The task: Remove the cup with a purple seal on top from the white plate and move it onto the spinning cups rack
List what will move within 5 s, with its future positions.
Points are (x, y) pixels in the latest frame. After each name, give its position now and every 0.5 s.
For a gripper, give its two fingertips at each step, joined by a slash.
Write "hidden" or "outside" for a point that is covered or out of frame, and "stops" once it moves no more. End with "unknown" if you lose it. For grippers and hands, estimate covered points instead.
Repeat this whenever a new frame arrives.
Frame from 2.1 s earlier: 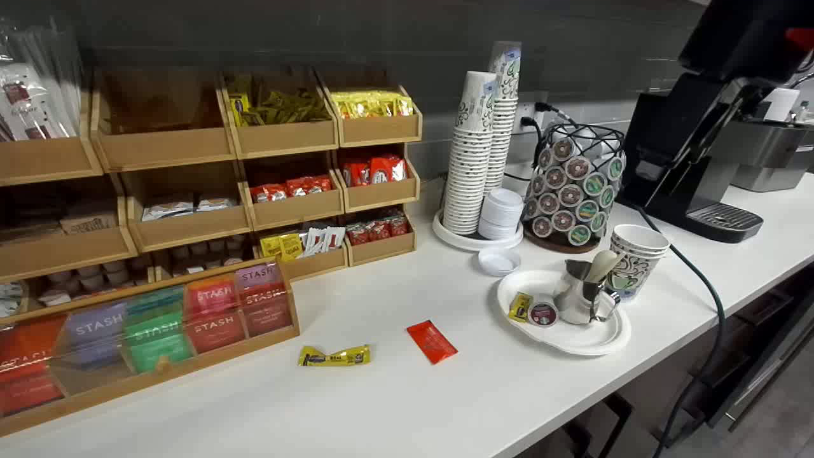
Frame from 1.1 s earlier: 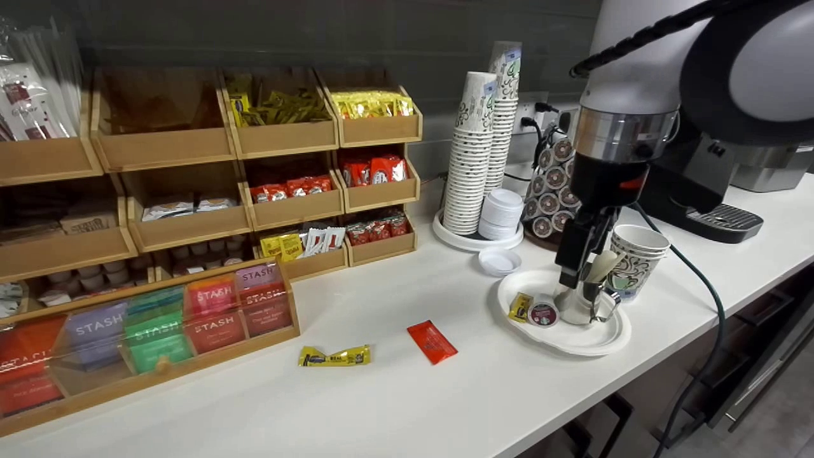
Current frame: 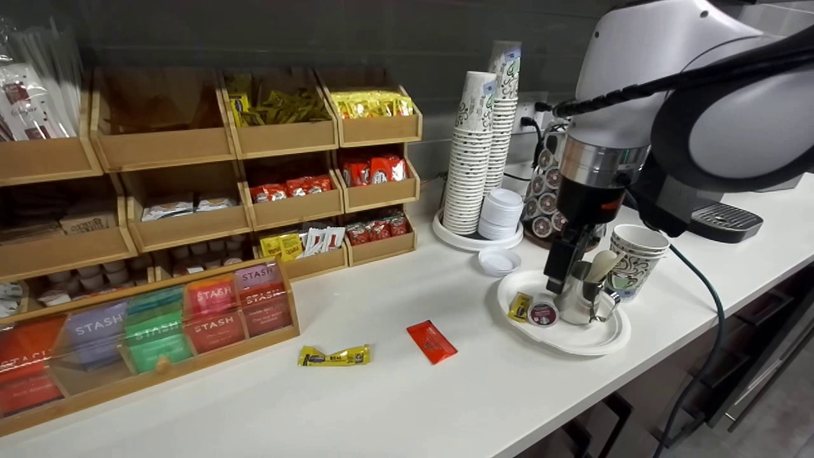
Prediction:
gripper: (573, 257)/(555, 289) (555, 278)/(540, 308) (534, 282)/(526, 313) (528, 295)/(521, 313) (536, 288)/(532, 297) (552, 294)/(549, 308) (557, 297)/(555, 304) (558, 298)/(555, 309) (552, 304)/(551, 307) stops

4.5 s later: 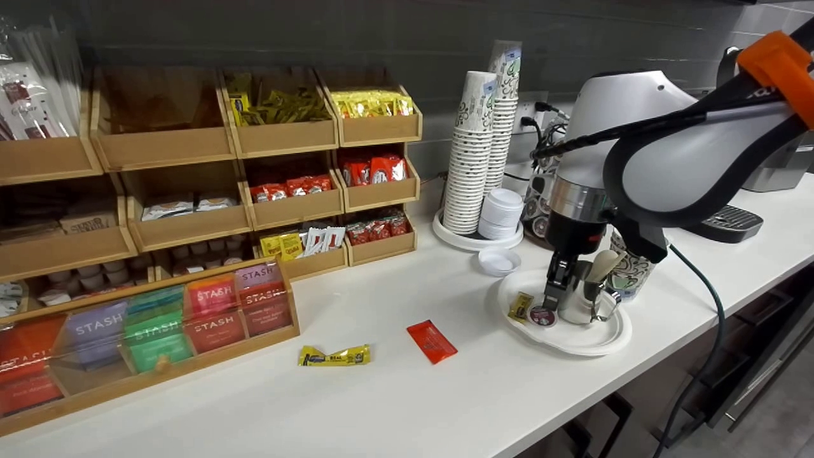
coffee pod with purple seal: (542, 313) (540, 314) (539, 314) (538, 314) (537, 314) (533, 313) (521, 295) (563, 269) (623, 236) (659, 219) (695, 198)
gripper: (550, 306)/(549, 308) (548, 306)/(548, 306) (540, 294)/(538, 302) (545, 288)/(539, 313) (546, 297)/(540, 318) (541, 307)/(540, 310) (529, 289)/(529, 289) (553, 258)/(554, 259) (650, 211)/(651, 211) (661, 208)/(662, 209) (718, 180)/(719, 181)

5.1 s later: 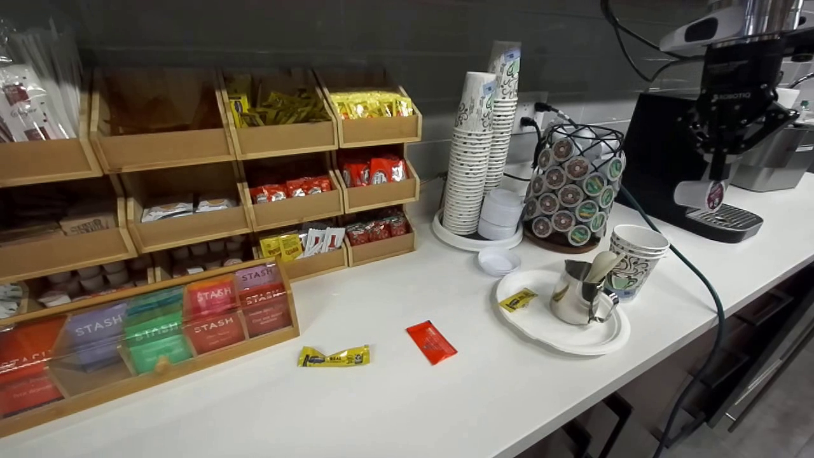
coffee pod with purple seal: (700, 195) (697, 195) (710, 178) (723, 160) (713, 161) (679, 155) (664, 154) (654, 152) (644, 151) (634, 151) (627, 151)
gripper: (719, 179)/(720, 179) (717, 179)/(718, 179) (725, 154)/(726, 154) (748, 140)/(749, 140) (735, 146)/(736, 146) (690, 142)/(691, 142) (679, 142)/(680, 142) (668, 140)/(669, 141) (660, 145)/(661, 146) (648, 141)/(649, 141) (643, 145)/(643, 145)

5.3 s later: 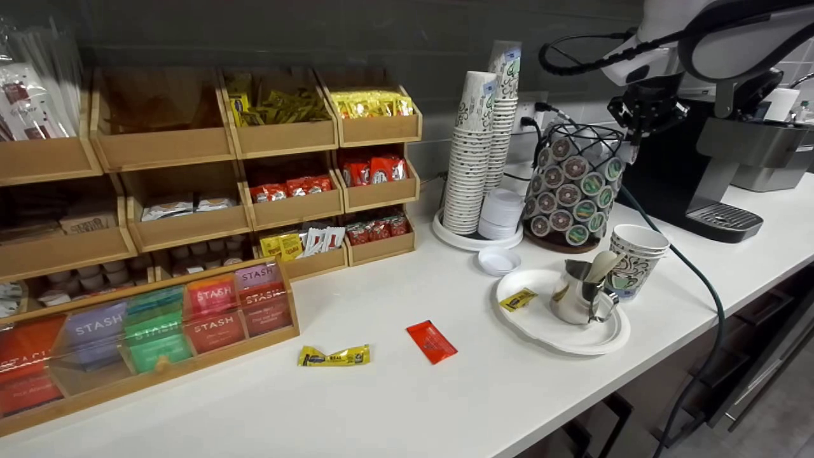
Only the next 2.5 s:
gripper: (635, 142)/(636, 142) (625, 142)/(625, 142) (619, 138)/(633, 141) (615, 126)/(656, 134) (618, 125)/(669, 134) (677, 113)/(739, 125)

